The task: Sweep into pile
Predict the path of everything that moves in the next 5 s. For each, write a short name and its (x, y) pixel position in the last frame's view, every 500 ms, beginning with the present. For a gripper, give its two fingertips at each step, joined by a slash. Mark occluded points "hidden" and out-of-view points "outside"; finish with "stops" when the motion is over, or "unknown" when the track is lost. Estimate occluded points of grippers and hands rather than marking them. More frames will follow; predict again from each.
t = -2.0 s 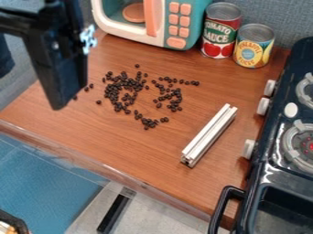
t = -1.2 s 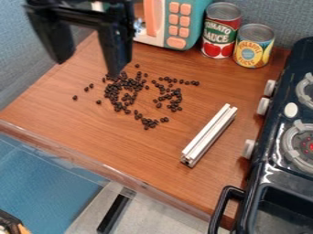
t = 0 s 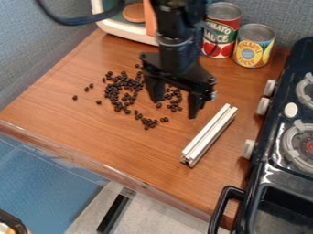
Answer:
silver aluminum bar: (209, 135) (209, 135) (209, 135) (209, 135) (209, 135) (209, 135) (209, 135) (205, 131) (199, 124) (186, 114) (175, 108)
black robot gripper: (156, 102)/(192, 118) (178, 100)/(215, 114) (181, 105)/(217, 119) (184, 110)/(220, 124) (187, 116)/(223, 129) (187, 127)/(221, 141) (192, 136)/(218, 148) (193, 135)/(210, 143) (187, 128)/(204, 136) (175, 119)/(192, 125) (164, 114)/(181, 119)

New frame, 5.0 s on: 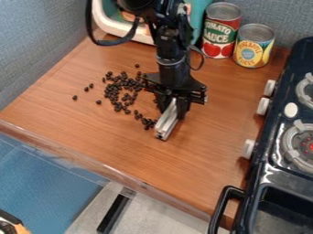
silver aluminum bar: (175, 108) (160, 105) (138, 99) (117, 93) (116, 87) (174, 87) (195, 90) (206, 93) (205, 90) (199, 86) (183, 85)
dark coffee beans: (138, 95) (134, 94) (126, 92) (118, 91) (115, 90) stops
black robot gripper: (164, 114)/(181, 119) (150, 111)/(167, 116) (129, 106)/(146, 110) (108, 102)/(125, 104) (107, 94)/(125, 96) (165, 95)/(184, 97) (186, 98)/(205, 100) (197, 102)/(216, 103) (196, 98)/(215, 98) (191, 95)/(209, 94) (176, 94)/(194, 92)

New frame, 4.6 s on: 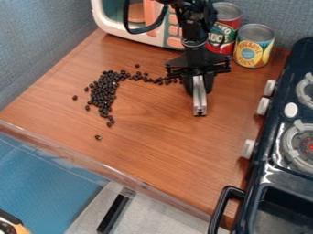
silver aluminum bar: (198, 85) (180, 85) (162, 85) (159, 82) (166, 77) (174, 76) (161, 82) (144, 84) (130, 86) (134, 82) (175, 68)
dark coffee beans: (115, 90) (114, 91) (112, 91) (112, 91) (112, 91) (112, 91) (111, 91) (109, 91) (107, 92) stops
black robot gripper: (190, 95)/(208, 93) (172, 94)/(190, 92) (155, 94)/(172, 91) (152, 91)/(169, 88) (158, 87)/(176, 83) (167, 86)/(184, 82) (153, 91)/(171, 87) (136, 93)/(154, 90) (123, 95)/(141, 91) (127, 91)/(145, 87) (168, 78)/(186, 74)

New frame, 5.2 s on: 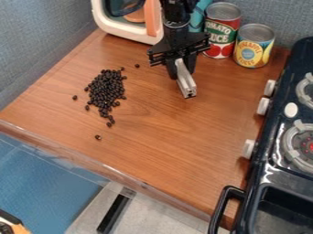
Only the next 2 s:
silver aluminum bar: (180, 69) (164, 67) (151, 68) (146, 70) (152, 72)
black robot gripper: (174, 79)/(191, 75) (158, 77)/(174, 71) (146, 76)/(160, 70) (141, 79)/(156, 73) (146, 81)/(161, 75)

